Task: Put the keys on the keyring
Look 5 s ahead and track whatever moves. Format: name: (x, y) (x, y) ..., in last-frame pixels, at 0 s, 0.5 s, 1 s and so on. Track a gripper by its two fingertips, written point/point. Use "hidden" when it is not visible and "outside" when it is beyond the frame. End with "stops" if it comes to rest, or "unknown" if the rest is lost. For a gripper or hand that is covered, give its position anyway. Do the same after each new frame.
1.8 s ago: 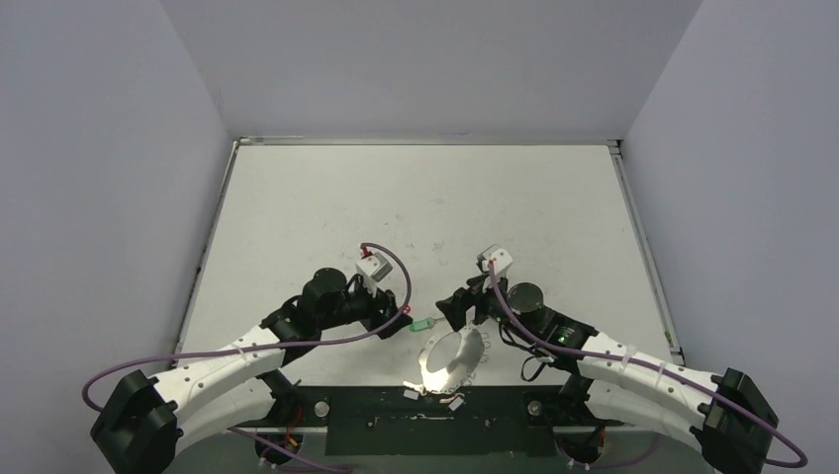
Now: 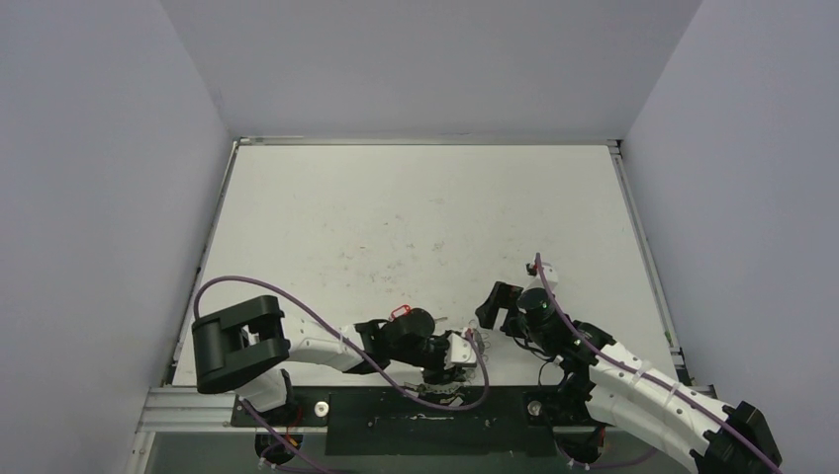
large metal keyring plate: (454, 360) (454, 361) (454, 361) (454, 361) (447, 348) (435, 335) (427, 340) (421, 343) (425, 344) (429, 344) (433, 344)
robot's left gripper: (469, 368)/(469, 379) (471, 372)/(470, 386) (465, 372)/(464, 390) (467, 381)/(467, 381) (462, 362)/(462, 362) (444, 332)/(444, 332) (432, 343)/(432, 343) (433, 343)/(433, 343) (433, 344)/(433, 344) (428, 320)/(431, 339) (413, 315)/(419, 335)
robot's right gripper: (478, 311)/(509, 318) (479, 313)/(510, 321) (479, 313)/(511, 321) (478, 315)/(511, 323) (469, 317)/(501, 318) (458, 315)/(475, 293) (437, 353)/(439, 330) (434, 349)/(435, 337) (433, 342)/(433, 342) (433, 337)/(433, 337) (436, 336)/(436, 336)

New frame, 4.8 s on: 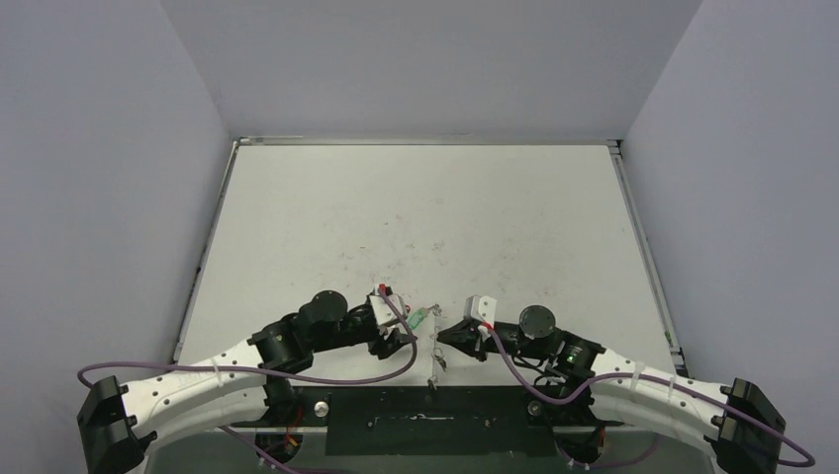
large metal keyring plate: (434, 344) (430, 344) (427, 344) (427, 343) (424, 335) (418, 341) (418, 340) (419, 338) stops
robot's left gripper: (411, 314)/(418, 334) (422, 316)/(427, 332) (430, 326)/(430, 327) (425, 329)/(425, 329) (424, 330)/(424, 330) (421, 340)/(421, 340) (420, 340)/(420, 340) (409, 313)/(413, 328) (411, 317)/(415, 328) (417, 314)/(419, 319) (415, 310)/(418, 320)
robot's right gripper: (437, 337)/(437, 337) (432, 332)/(432, 332) (431, 329)/(431, 329) (431, 339)/(437, 318) (428, 332)/(432, 315) (423, 341)/(425, 327) (419, 338)/(419, 338) (422, 333)/(422, 333) (423, 321)/(423, 321) stops

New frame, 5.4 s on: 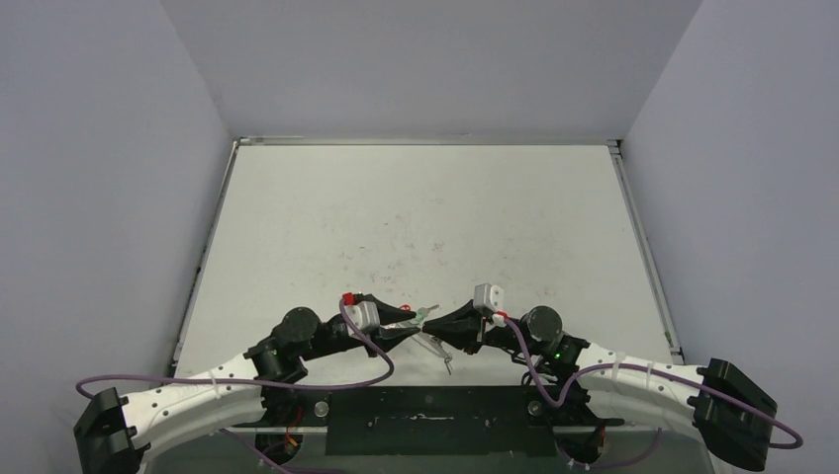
large metal keyring plate: (419, 335) (419, 337) (419, 339) (418, 339) (427, 328) (425, 328) (425, 329) (426, 329) (425, 330) (424, 330) (427, 310)
key with green tag: (423, 314) (423, 314) (423, 314) (423, 314) hidden hidden hidden hidden hidden hidden (423, 283)
robot's left gripper: (418, 316)/(421, 326) (419, 323)/(421, 330) (421, 330)/(421, 330) (417, 323)/(417, 323) (411, 315)/(417, 330) (399, 306)/(420, 326) (378, 298)/(403, 301) (371, 299)/(394, 296) (366, 292)/(387, 292) stops
robot's right gripper: (423, 327)/(423, 327) (423, 328)/(423, 328) (423, 328)/(423, 328) (423, 333)/(427, 312) (426, 325)/(442, 294) (454, 295)/(487, 286) (428, 289)/(454, 283) (414, 294)/(425, 291) (411, 301)/(414, 300) (414, 302)/(414, 302) (416, 289)/(416, 289)

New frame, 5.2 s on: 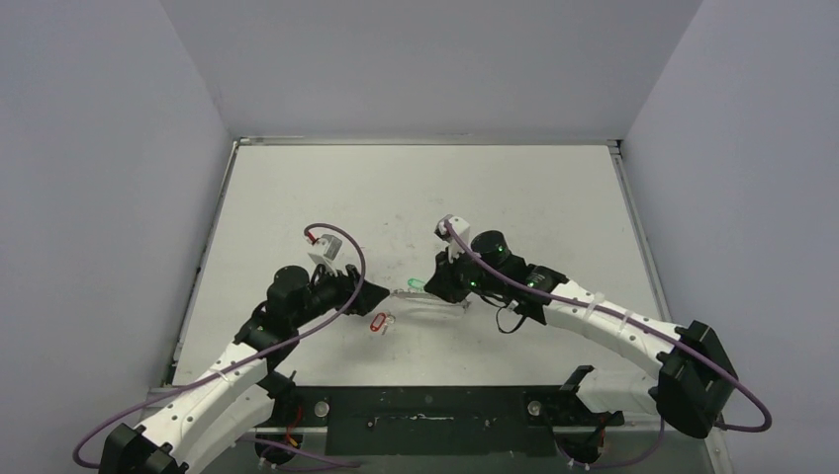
large metal keyring plate: (429, 300) (449, 336) (469, 370) (466, 367) (459, 364) (448, 353) (443, 348) (441, 345) stops
robot's left gripper: (372, 284)/(388, 289) (376, 280)/(390, 288) (376, 287)/(389, 293) (397, 324)/(410, 329) (429, 333)/(443, 346) (423, 315)/(438, 328) (404, 317)/(420, 329) (401, 319)/(419, 330) (406, 320)/(423, 332) (406, 318)/(423, 331) (427, 310)/(444, 320)
robot's right gripper: (425, 287)/(425, 287) (421, 312)/(424, 308) (422, 340)/(438, 323) (471, 332)/(496, 330) (503, 348)/(525, 353) (441, 310)/(447, 311) (418, 308)/(441, 305) (453, 323)/(471, 324) (448, 315)/(458, 319) (437, 303)/(449, 306) (458, 326)/(469, 328)

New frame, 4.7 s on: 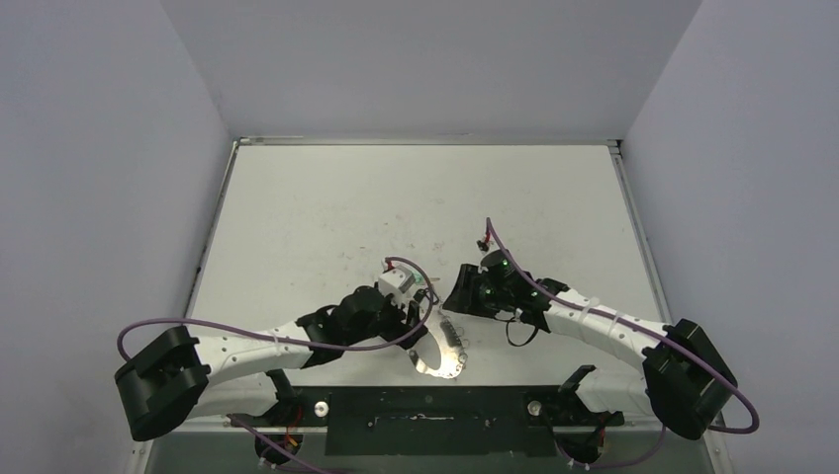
robot's left gripper: (410, 316)/(427, 328) (430, 319)/(446, 329) (436, 323)/(450, 333) (427, 310)/(439, 314) (440, 317)/(449, 318) (449, 318)/(453, 318) (452, 317)/(453, 317) (459, 329)/(462, 331) (447, 312)/(460, 320) (400, 295)/(415, 297) (386, 302)/(401, 303)
robot's right gripper: (445, 307)/(457, 310) (464, 334)/(475, 336) (459, 338)/(463, 339) (457, 316)/(466, 317) (459, 319)/(467, 321) (463, 320)/(471, 322) (464, 320)/(472, 322) (465, 318)/(474, 320) (463, 318)/(476, 320) (441, 322)/(456, 318) (448, 325)/(459, 322)

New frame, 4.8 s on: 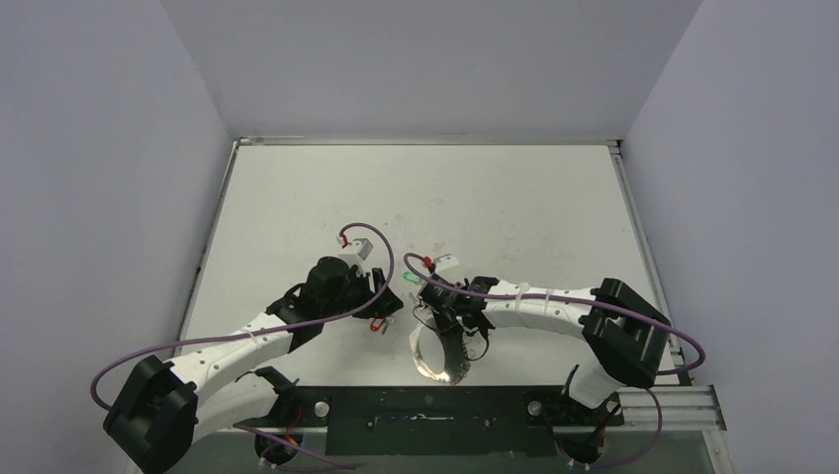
large metal keyring plate: (440, 351) (442, 349) (441, 347) (438, 332) (437, 334) stops
robot's left gripper: (387, 301)/(402, 302) (386, 301)/(400, 303) (384, 298)/(399, 301) (386, 284)/(397, 293) (394, 290)/(403, 303) (422, 319)/(426, 338) (432, 327)/(433, 340) (432, 322)/(434, 341) (426, 320)/(428, 337) (431, 331)/(432, 342) (437, 339)/(437, 340)
robot's right gripper: (447, 325)/(460, 320) (451, 325)/(452, 325) (451, 320)/(451, 320) (439, 314)/(439, 314) (434, 330)/(434, 330) (440, 340)/(440, 340) stops

